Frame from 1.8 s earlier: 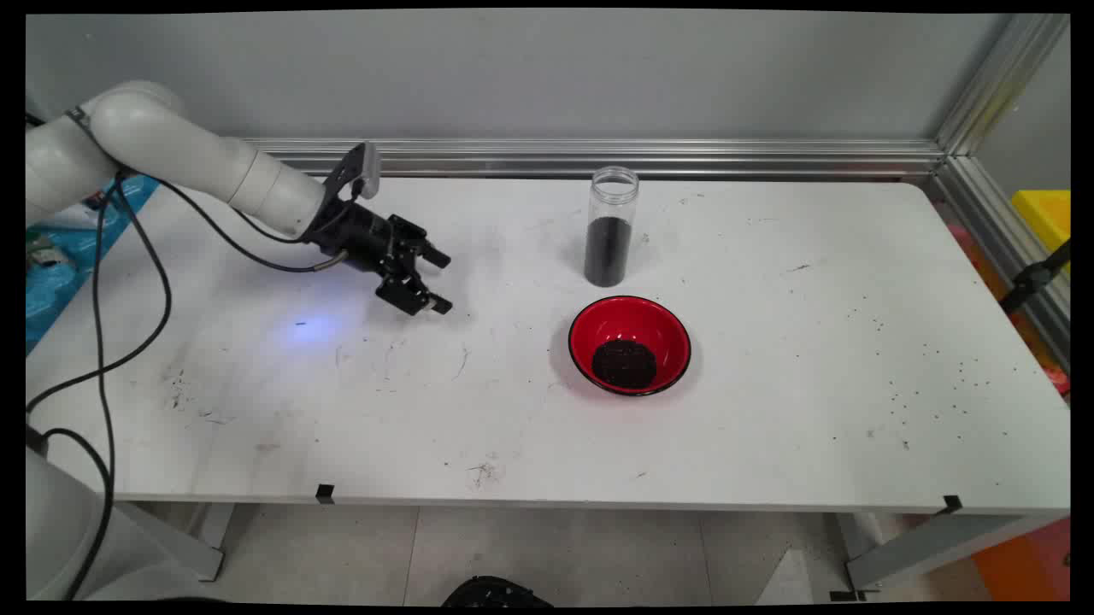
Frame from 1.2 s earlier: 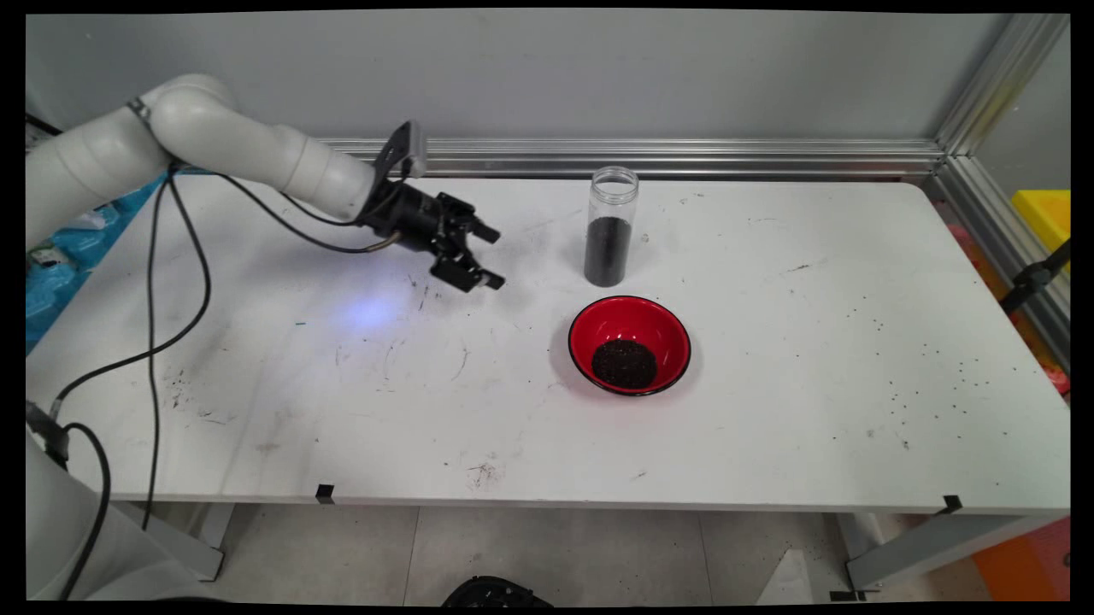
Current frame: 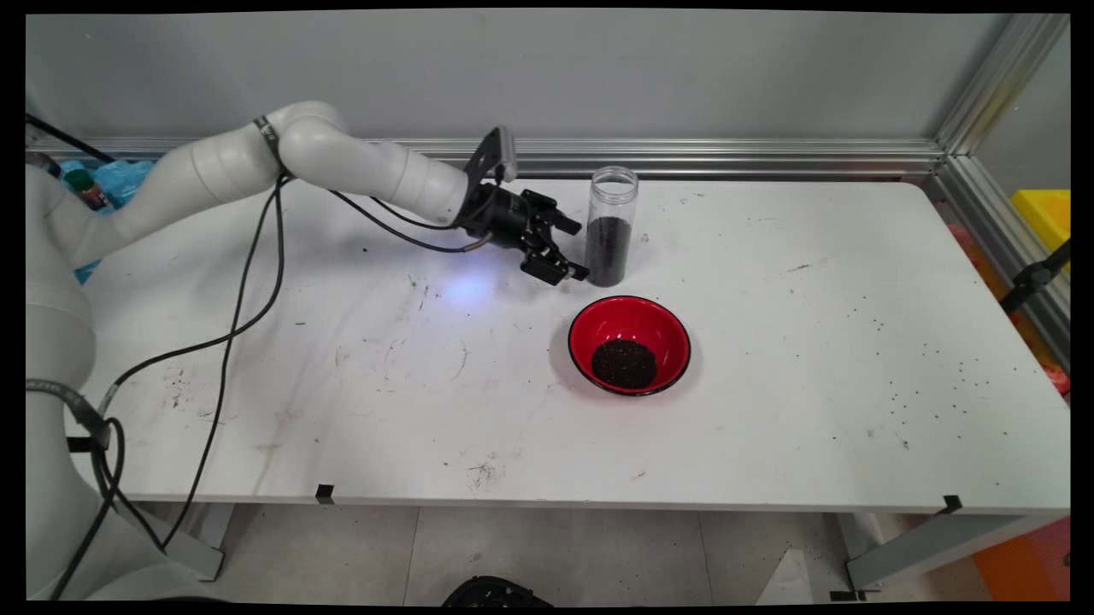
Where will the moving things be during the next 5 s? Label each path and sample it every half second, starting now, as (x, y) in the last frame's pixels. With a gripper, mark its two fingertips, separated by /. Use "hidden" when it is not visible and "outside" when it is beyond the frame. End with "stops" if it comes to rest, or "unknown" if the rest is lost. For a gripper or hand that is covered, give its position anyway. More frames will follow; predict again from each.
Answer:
clear jar of dark seeds: (609, 227) (609, 227) (609, 227) (610, 227) (611, 224) (603, 210) (589, 187) (587, 189) (584, 192) (592, 209) (605, 229)
black two-finger robot gripper: (586, 275)/(579, 229) (599, 276)/(591, 232) (609, 278)/(601, 236) (614, 279)/(606, 240) (616, 274)/(609, 242) (608, 262)/(602, 228) (593, 241)/(588, 202) (588, 238)/(586, 191) (584, 235)/(585, 181) (598, 236)/(600, 189) (616, 239)/(620, 204)

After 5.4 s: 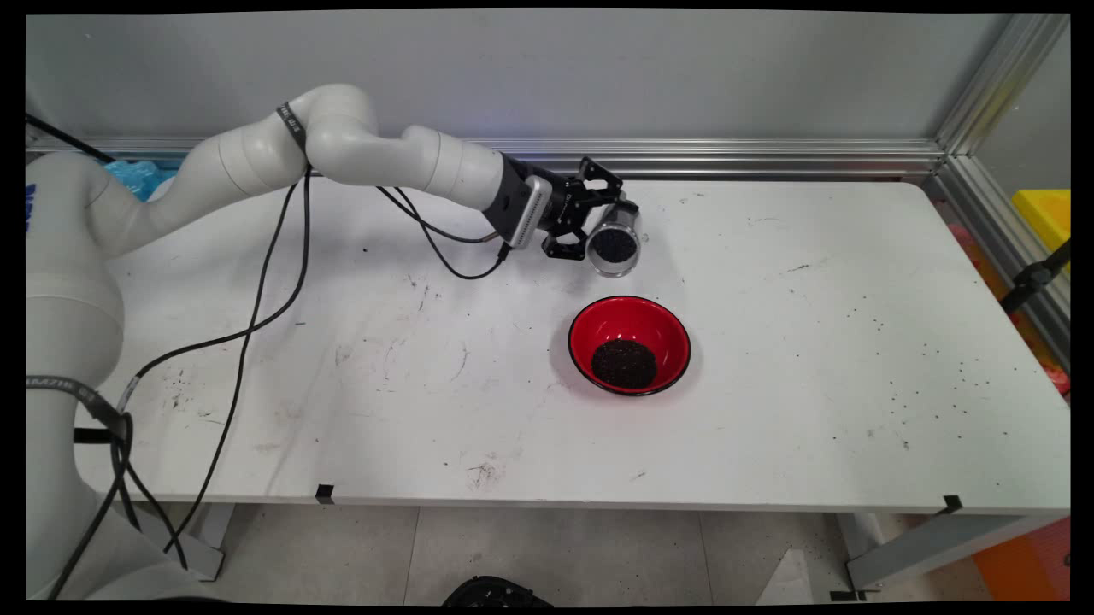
clear jar of dark seeds: (615, 237) (628, 235) (639, 231) (648, 223) (653, 214) (652, 218) (649, 227) (648, 230) stops
black two-finger robot gripper: (622, 237)/(631, 205) (635, 227)/(645, 198) (647, 217)/(658, 188) (657, 203)/(669, 178) (665, 192)/(677, 167) (666, 195)/(678, 172) (665, 199)/(675, 178) (663, 201)/(672, 181) (662, 202)/(670, 181) (664, 201)/(672, 181) (670, 200)/(679, 181)

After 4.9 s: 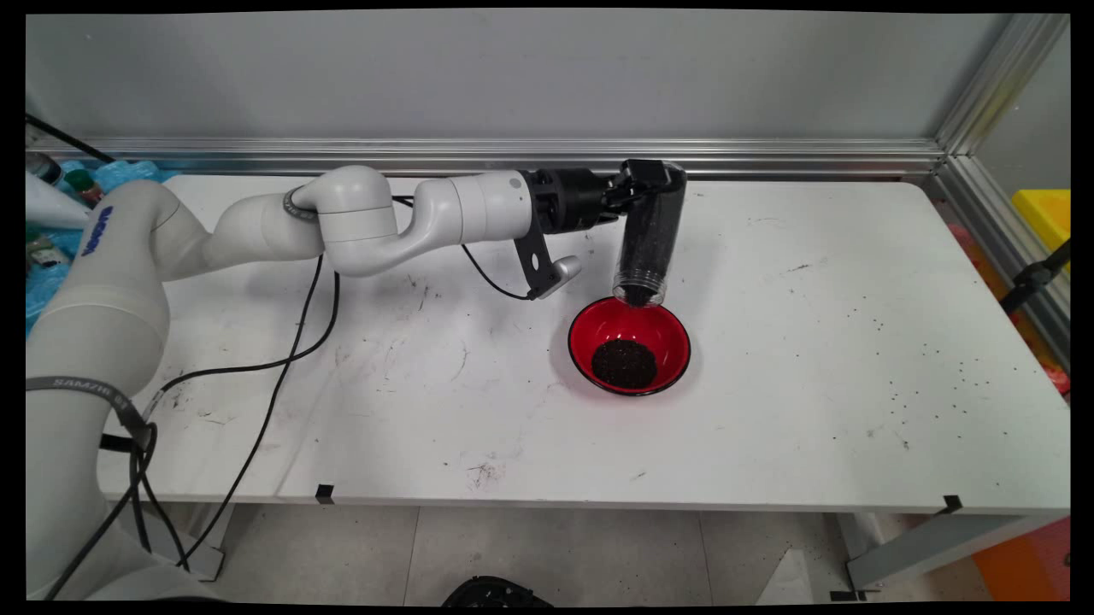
clear jar of dark seeds: (651, 234) (659, 235) (664, 237) (665, 246) (661, 253) (657, 254) (653, 254) (653, 249) (656, 237) (656, 212) (639, 181)
black two-finger robot gripper: (668, 200)/(677, 181) (676, 200)/(685, 182) (682, 201)/(691, 184) (681, 210)/(689, 193) (676, 219)/(685, 200) (671, 223)/(680, 201) (665, 227)/(675, 201) (664, 227)/(675, 197) (666, 224)/(680, 186) (662, 214)/(676, 172) (639, 214)/(646, 157)

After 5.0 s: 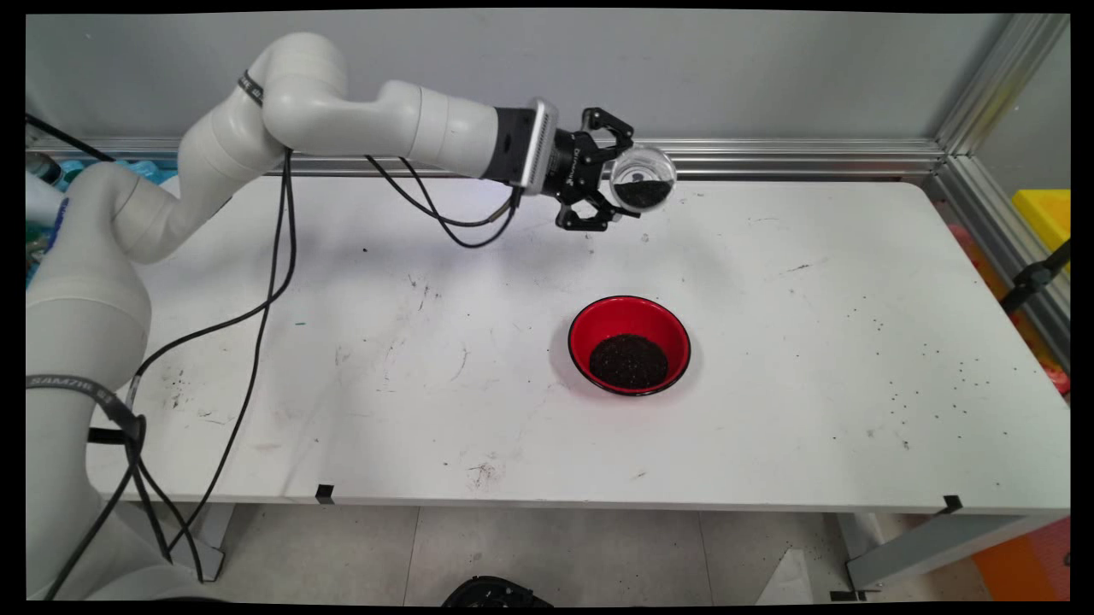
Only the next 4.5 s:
clear jar of dark seeds: (639, 181) (625, 166) (621, 167) (618, 179) (616, 190) (612, 199) (612, 212) (614, 217) (612, 223) (611, 228)
black two-finger robot gripper: (639, 214)/(646, 157) (629, 216)/(629, 160) (622, 224)/(621, 179) (621, 235)/(618, 194) (621, 247)/(616, 209) (621, 256)/(614, 220) (619, 265)/(612, 231) (620, 268)/(614, 234) (619, 273)/(612, 239) (617, 276)/(611, 243)

